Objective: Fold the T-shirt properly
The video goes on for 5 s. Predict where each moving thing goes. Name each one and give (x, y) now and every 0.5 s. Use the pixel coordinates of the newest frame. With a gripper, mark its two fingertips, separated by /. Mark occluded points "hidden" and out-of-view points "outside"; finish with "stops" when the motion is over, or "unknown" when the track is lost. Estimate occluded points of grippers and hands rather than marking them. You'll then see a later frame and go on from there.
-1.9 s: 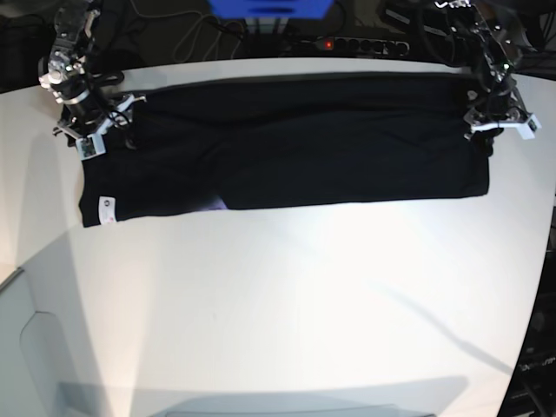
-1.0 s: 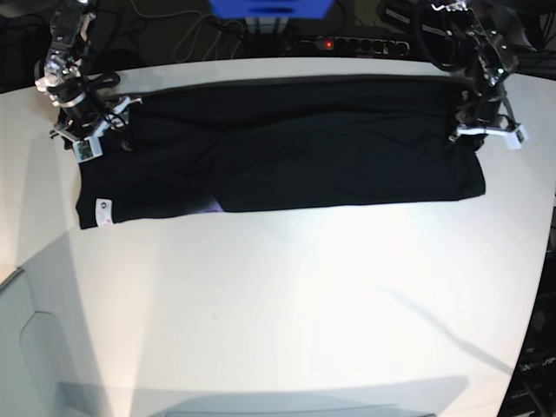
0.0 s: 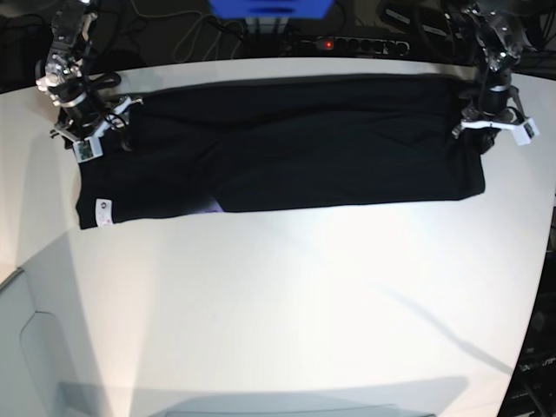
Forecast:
black T-shirt with orange and purple print: (279, 145) (279, 145) (280, 145) (280, 145) (280, 145) (276, 149) (240, 154) (222, 156) stops
robot's left gripper: (480, 148)/(480, 149) (512, 131)/(496, 145) (488, 139)/(470, 151) (488, 139)/(471, 152) (475, 142)/(466, 148) (479, 165)/(477, 166) (317, 180)/(313, 178) (248, 169)/(245, 167) (225, 177)/(223, 175) (234, 186)/(210, 167) (303, 194)/(288, 186)

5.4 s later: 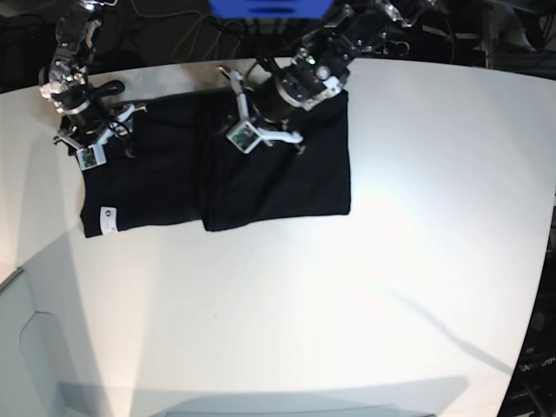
black T-shirt with orange and purple print: (218, 157) (218, 157) (218, 157) (220, 157) (227, 157) (235, 156) (266, 162) (283, 163) (305, 157) (311, 155) (310, 153)
robot's left gripper: (233, 140)/(223, 130) (247, 163)/(236, 153) (407, 199)/(394, 198) (429, 173)/(418, 175) (410, 171)/(400, 174) (370, 179)/(359, 180) (364, 186)/(353, 187) (366, 186)/(355, 187) (420, 189)/(402, 194) (474, 172)/(457, 180) (502, 168)/(485, 177)
robot's right gripper: (137, 151)/(111, 160) (104, 182)/(77, 186) (110, 169)/(84, 171) (110, 168)/(87, 169) (104, 168)/(99, 169) (147, 182)/(142, 184) (272, 174)/(267, 179) (313, 167)/(309, 172) (333, 156)/(330, 161) (350, 150)/(331, 181) (285, 157)/(261, 180)

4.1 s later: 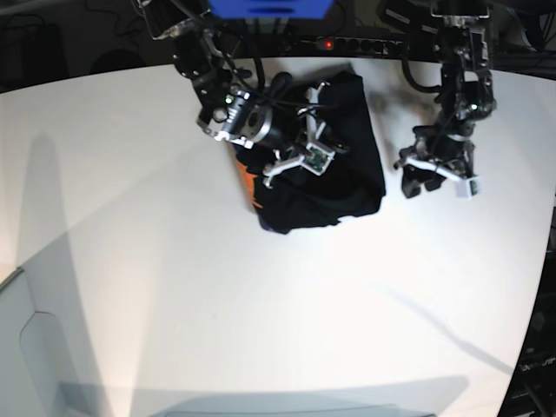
robot's left gripper: (426, 189)/(408, 194) (486, 168)/(469, 177) (501, 168)/(485, 177) (501, 167)/(485, 177) (502, 168)/(484, 177) (504, 153)/(488, 163) (504, 149)/(487, 158) (502, 151)/(485, 160) (435, 190)/(411, 202) (401, 195)/(377, 207) (390, 200)/(389, 200)
robot's right gripper: (342, 149)/(339, 155) (330, 158)/(309, 187) (298, 135)/(276, 160) (331, 67)/(320, 98) (308, 127)/(289, 156) (325, 165)/(305, 194) (354, 78)/(347, 110) (325, 132)/(311, 164) (279, 151)/(260, 178) (263, 142)/(243, 168) (260, 141)/(240, 167)

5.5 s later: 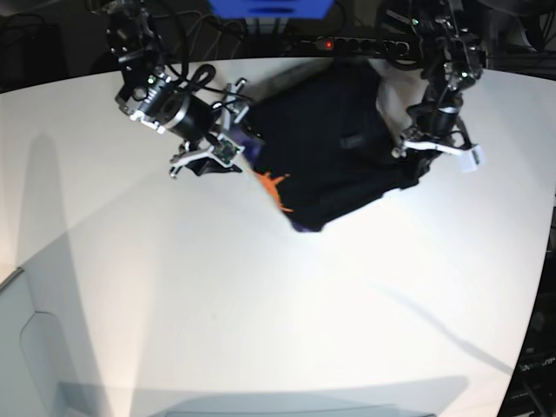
black T-shirt with orange and purple print: (328, 144) (330, 144) (329, 145) (329, 146) (328, 147) (309, 148) (261, 148) (232, 155) (230, 163) stops
robot's left gripper: (413, 176)/(412, 176) (411, 166)/(410, 166) (423, 137)/(395, 155) (386, 118)/(360, 138) (355, 131)/(349, 134) (351, 154)/(345, 153) (284, 178)/(281, 171) (240, 193)/(241, 185) (243, 241)/(246, 200) (337, 292)/(316, 254) (451, 244)/(419, 224)
robot's right gripper: (262, 141)/(242, 167) (263, 141)/(243, 167) (269, 144)/(249, 170) (268, 144)/(248, 170) (265, 145)/(245, 170) (244, 173)/(221, 196) (168, 211)/(140, 225) (132, 188)/(103, 195) (131, 186)/(103, 194) (161, 183)/(133, 191) (177, 175)/(150, 182)

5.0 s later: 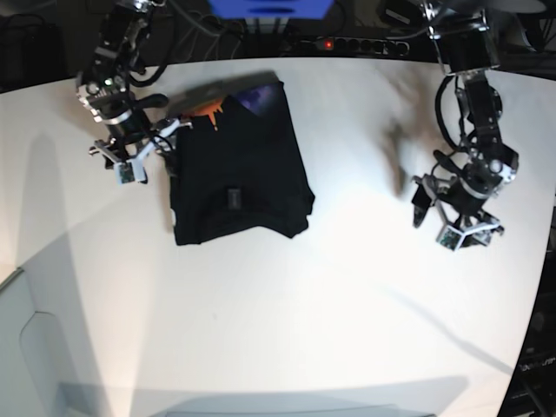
black T-shirt with orange and purple print: (234, 166) (234, 166) (234, 166) (234, 166) (234, 166) (235, 166) (244, 167) stops
robot's left gripper: (451, 244)/(419, 224) (460, 237)/(427, 216) (460, 234)/(426, 214) (458, 226)/(425, 205) (473, 202)/(439, 184) (498, 151)/(463, 140) (511, 128)/(476, 120) (479, 81)/(472, 78) (411, 1)/(411, 1) (373, 8)/(372, 8) (376, 16)/(376, 16)
robot's right gripper: (177, 175)/(150, 182) (164, 211)/(134, 220) (158, 156)/(156, 156) (171, 144)/(170, 144) (161, 161)/(160, 161) (165, 143)/(164, 143) (188, 124)/(187, 124) (134, 100)/(133, 100) (137, 21)/(136, 22) (194, 0)/(193, 0) (158, 11)/(158, 11)

